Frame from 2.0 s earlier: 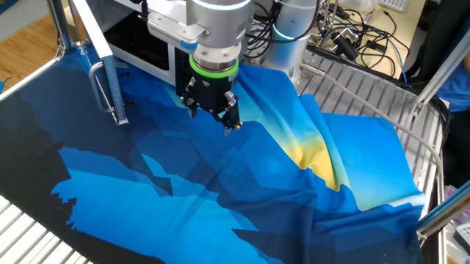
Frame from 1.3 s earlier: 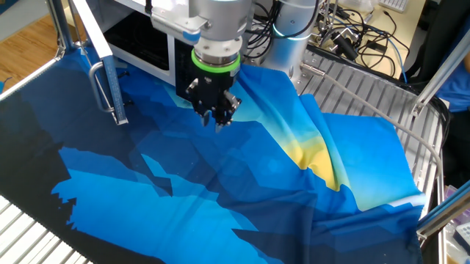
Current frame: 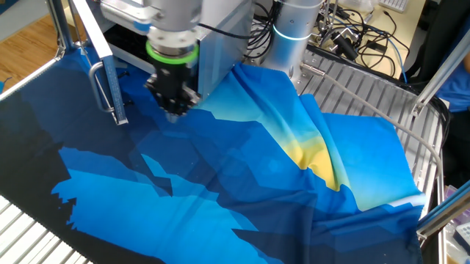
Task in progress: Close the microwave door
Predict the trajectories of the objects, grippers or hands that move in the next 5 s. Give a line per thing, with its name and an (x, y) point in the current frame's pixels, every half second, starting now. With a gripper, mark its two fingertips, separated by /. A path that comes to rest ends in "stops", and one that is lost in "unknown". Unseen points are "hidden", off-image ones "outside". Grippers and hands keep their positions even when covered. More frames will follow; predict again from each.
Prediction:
gripper: (173, 119)/(173, 119) (153, 116)/(153, 116) (155, 115)/(155, 115) (155, 116)/(155, 116) (154, 116)/(154, 116) (143, 112)/(143, 112) (118, 106)/(118, 106) (105, 90)/(105, 90) (104, 84)/(104, 84) (104, 84)/(104, 84) (119, 85)/(119, 85)

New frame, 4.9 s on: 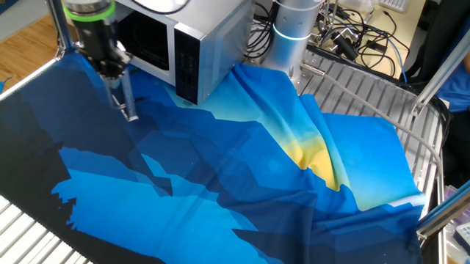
microwave door with silver handle: (100, 50) (104, 48) (107, 48) (108, 47) (109, 47) (112, 46) (115, 44) (118, 43) stops
gripper: (115, 85)/(115, 85) (125, 85)/(125, 85) (124, 85)/(124, 85) (115, 86)/(115, 86) (119, 85)/(119, 85) (126, 86)/(126, 86) (136, 85)/(136, 85) (140, 85)/(140, 85) (149, 83)/(149, 83) (153, 80)/(153, 80) (152, 80)/(152, 80)

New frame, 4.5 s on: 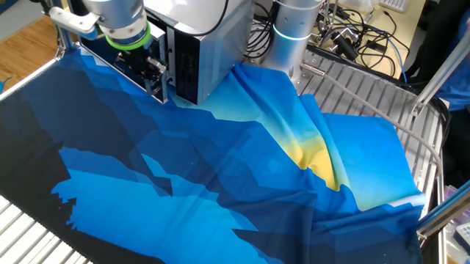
gripper: (152, 81)/(152, 81) (152, 81)/(152, 81) (153, 80)/(153, 80) (153, 80)/(153, 80) (152, 75)/(152, 75) (155, 74)/(155, 74) (160, 75)/(160, 75) (154, 80)/(154, 80) (159, 94)/(159, 94) (186, 100)/(186, 100) (224, 105)/(224, 105)

